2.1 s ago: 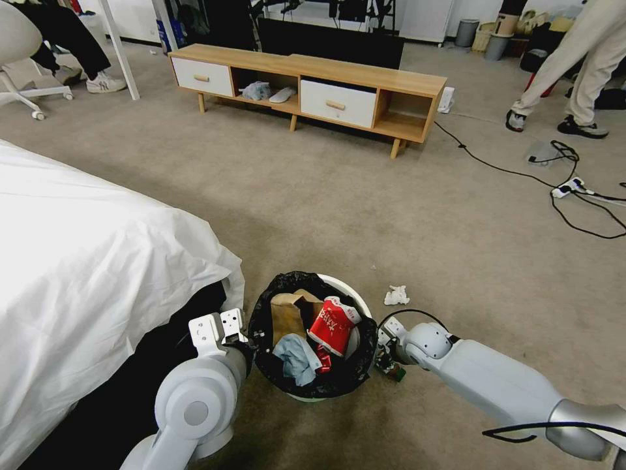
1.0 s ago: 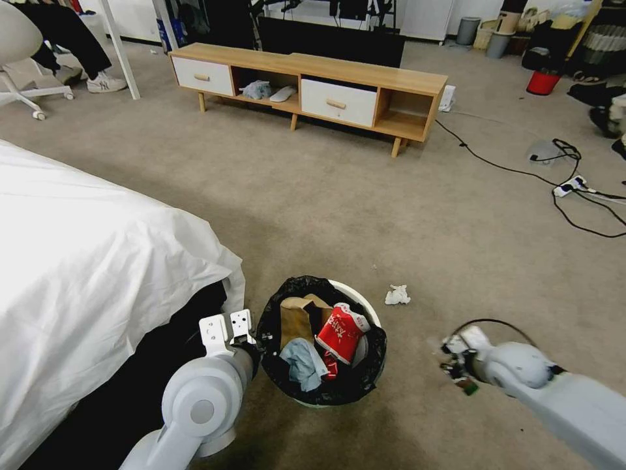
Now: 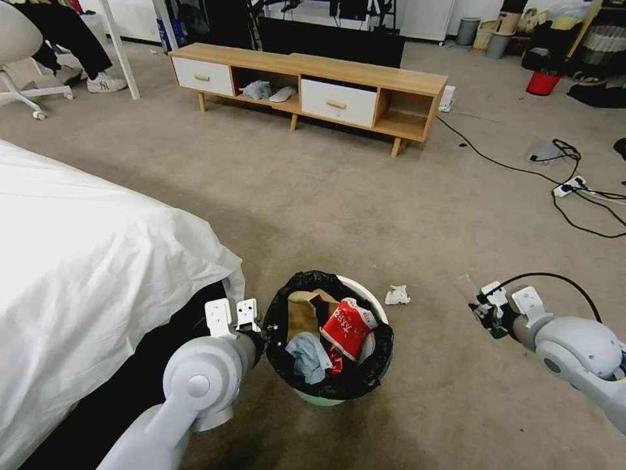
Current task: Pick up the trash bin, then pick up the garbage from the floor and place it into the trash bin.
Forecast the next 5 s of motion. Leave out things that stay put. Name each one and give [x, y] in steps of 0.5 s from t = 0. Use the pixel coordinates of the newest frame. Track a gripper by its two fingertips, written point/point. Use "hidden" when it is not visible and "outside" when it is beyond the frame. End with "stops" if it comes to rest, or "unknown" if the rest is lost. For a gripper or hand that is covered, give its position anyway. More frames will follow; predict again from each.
trash bin with black liner: [328, 340] [341, 333] [363, 327] [390, 319] [401, 315] [403, 310] [402, 309] [401, 308] stops
clear plastic bottle: [480, 306] [471, 262] [457, 229] [439, 204] [409, 227] [396, 253] [399, 252] [402, 251] [404, 250] [405, 245] [405, 240]
robot's left gripper: [276, 328]/[277, 328] [286, 323]/[287, 323] [308, 316]/[308, 316] [336, 305]/[336, 304] [345, 301]/[346, 301] [350, 297]/[350, 297] [349, 295]/[350, 294] [346, 295]/[347, 295] stops
robot's right gripper: [479, 296]/[469, 301] [471, 266]/[459, 272] [467, 213]/[453, 219] [441, 202]/[427, 209] [409, 227]/[396, 234] [395, 251]/[383, 258] [393, 260]/[381, 267] [400, 251]/[388, 258] [402, 249]/[390, 256] [401, 250]/[388, 258] [404, 238]/[394, 246]

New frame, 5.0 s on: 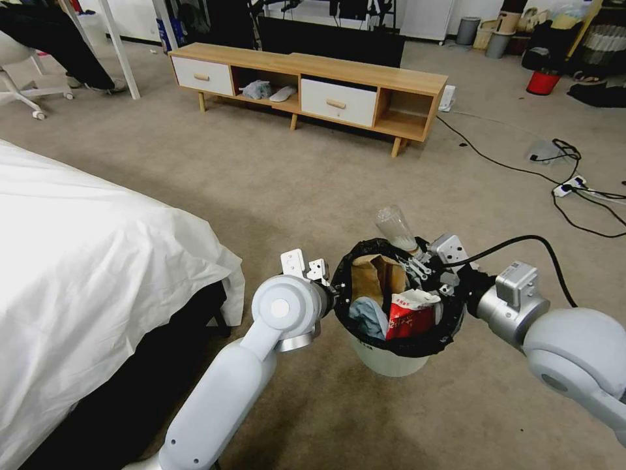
clear plastic bottle: [405, 240] [408, 235] [403, 251] [399, 264] [399, 269] [400, 270] [401, 270] [401, 272] [401, 273] [398, 274] [392, 278]
robot's right gripper: [404, 238]/[394, 246] [407, 232]/[397, 241] [401, 244]/[393, 255] [395, 260]/[388, 272] [397, 264]/[390, 275] [400, 263]/[392, 278] [402, 261]/[390, 280] [403, 259]/[388, 283] [403, 259]/[387, 284] [403, 254]/[386, 283] [408, 244]/[383, 284]

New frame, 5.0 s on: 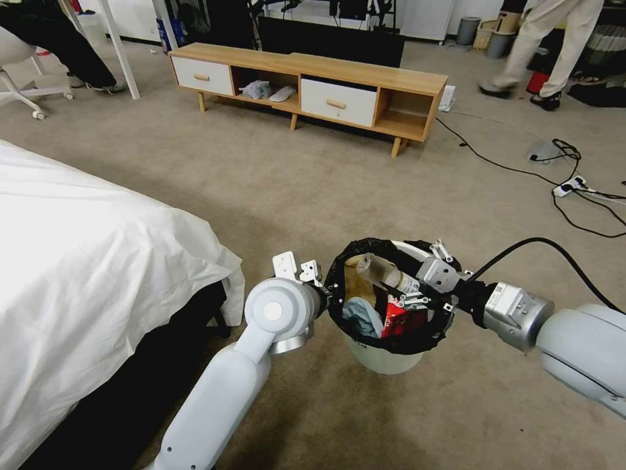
trash bin with black liner: [389, 305] [383, 306] [371, 313] [358, 320] [347, 327] [344, 329] stops
clear plastic bottle: [392, 278] [386, 280] [374, 289] [363, 298] [353, 306] [350, 310] stops
robot's left gripper: [335, 295]/[336, 295] [330, 298]/[331, 297] [319, 301]/[320, 301] [298, 315]/[299, 314] [296, 320]/[297, 320] [292, 328]/[292, 328] stops
robot's right gripper: [408, 244]/[383, 284] [408, 237]/[379, 282] [411, 230]/[378, 275] [431, 208]/[391, 248] [469, 200]/[421, 235] [498, 209]/[446, 241] [494, 234]/[442, 259] [490, 237]/[438, 261] stops

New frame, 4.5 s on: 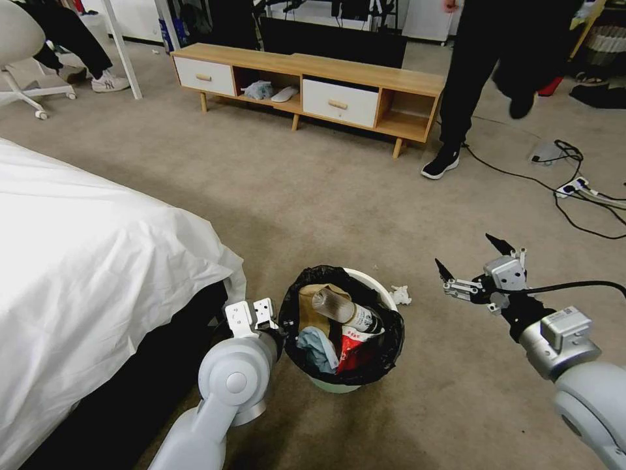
trash bin with black liner: [340, 328] [341, 328] [342, 327] [342, 327] [341, 327] [341, 327] [341, 327] [342, 326] [342, 326] [354, 320] [364, 314]
clear plastic bottle: [347, 310] [348, 310] [349, 310] [349, 309] [348, 309] [348, 309] [348, 309] [349, 308] [349, 308] [360, 305] [369, 299]
robot's left gripper: [290, 325]/[290, 324] [291, 324]/[292, 324] [291, 324]/[292, 323] [291, 324]/[292, 323] [290, 323]/[291, 323] [290, 323]/[291, 323] [290, 323]/[291, 323] [292, 323]/[292, 323] [291, 323]/[292, 322] [303, 317]/[304, 316] [311, 311]/[312, 310]

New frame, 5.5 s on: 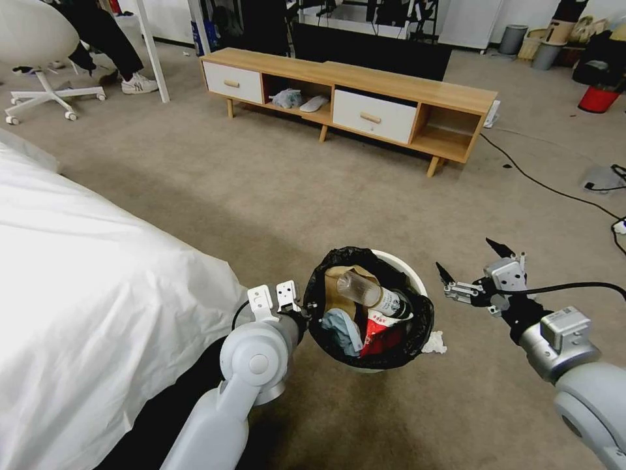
trash bin with black liner: [368, 309] [364, 309] [362, 308] [361, 308] [359, 308] [355, 308] [350, 308] [353, 308] [358, 308] stops
clear plastic bottle: [374, 295] [370, 294] [368, 294] [367, 294] [365, 295] [361, 295] [357, 295] [360, 295] [364, 295] stops
robot's left gripper: [315, 305]/[316, 305] [311, 305]/[312, 304] [310, 304]/[311, 304] [309, 304]/[309, 304] [307, 305]/[308, 304] [304, 305]/[305, 305] [299, 305]/[300, 304] [296, 304]/[297, 304] [305, 304]/[305, 304] [309, 306]/[310, 306] [309, 306]/[310, 306]
robot's right gripper: [489, 242]/[438, 265] [487, 243]/[436, 266] [487, 243]/[436, 266] [485, 243]/[435, 265] [482, 246]/[433, 267] [468, 254]/[425, 275] [472, 266]/[436, 290] [477, 292]/[446, 317] [487, 313]/[461, 340] [496, 333]/[478, 364] [485, 340]/[473, 374]

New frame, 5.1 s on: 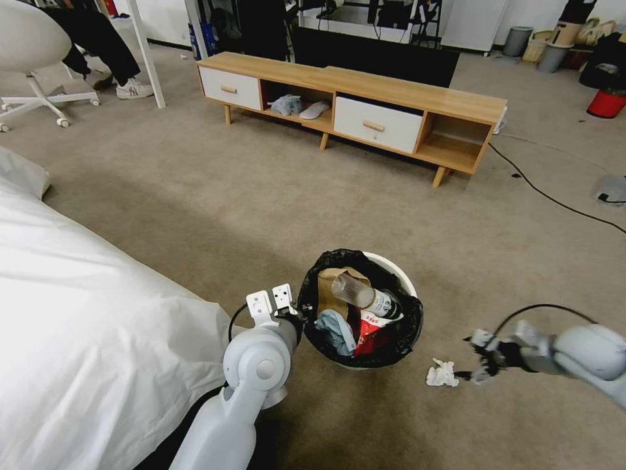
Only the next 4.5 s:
robot's right gripper: [471, 340]/[460, 373] [436, 343]/[426, 375] [419, 345]/[409, 376] [428, 356]/[418, 387] [438, 359]/[427, 390] [449, 372]/[438, 402] [453, 374]/[440, 403] [441, 363]/[428, 390] [441, 371]/[428, 399] [441, 372]/[429, 399]

